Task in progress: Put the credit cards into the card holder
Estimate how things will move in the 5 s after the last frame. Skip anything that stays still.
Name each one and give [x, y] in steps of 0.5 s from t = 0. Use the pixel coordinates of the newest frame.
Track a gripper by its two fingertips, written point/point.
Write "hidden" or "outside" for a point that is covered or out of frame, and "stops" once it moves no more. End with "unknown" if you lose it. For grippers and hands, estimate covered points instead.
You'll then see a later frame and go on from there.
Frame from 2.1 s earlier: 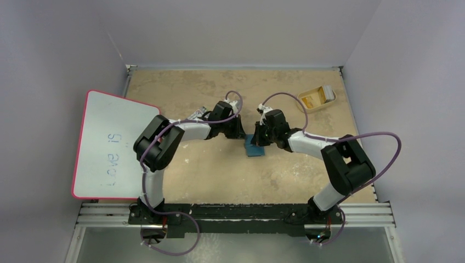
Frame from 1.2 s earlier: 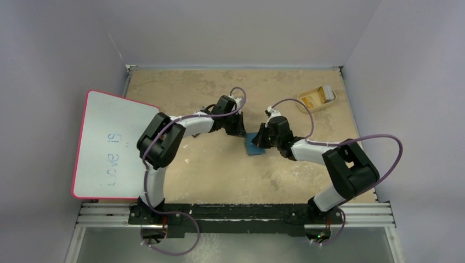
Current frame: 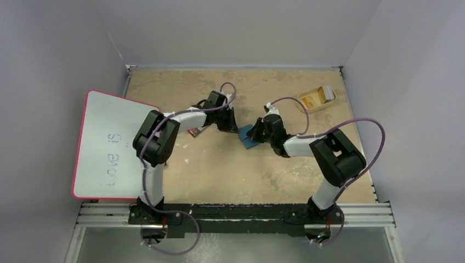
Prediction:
robot's left gripper: [237, 131]/[237, 131] [232, 131]/[233, 131] [224, 125]/[227, 124] [238, 137]/[240, 137] [239, 137]/[241, 137] [238, 139]/[241, 139] [238, 138]/[241, 138] [232, 138]/[238, 140] [235, 134]/[242, 136] [235, 138]/[242, 141] [237, 138]/[240, 139]
robot's right gripper: [249, 134]/[249, 134] [248, 137]/[248, 137] [248, 138]/[248, 138] [254, 134]/[259, 134] [251, 138]/[256, 138] [251, 138]/[255, 138] [251, 139]/[254, 139] [249, 141]/[251, 142] stops

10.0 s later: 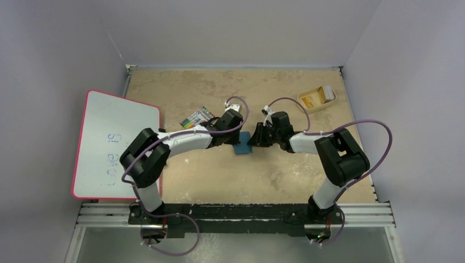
robot's right gripper: [248, 143]/[250, 143] [248, 143]/[250, 143] [248, 143]/[250, 143] [248, 143]/[250, 143] [249, 144]/[252, 144] [245, 138]/[248, 139] [240, 139]/[243, 139] stops

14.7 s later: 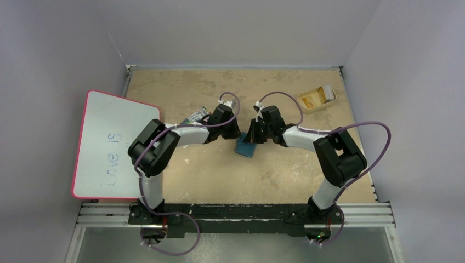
blue card holder: [246, 145] [246, 145] [247, 143] [248, 141] [248, 139] [250, 137] stops
robot's right gripper: [244, 141]/[244, 141] [245, 140]/[245, 140] [245, 141]/[245, 141] [247, 140]/[247, 140] [246, 137]/[246, 137] [249, 136]/[249, 136] [248, 137]/[248, 137] [248, 137]/[248, 137] [248, 134]/[248, 134] stops

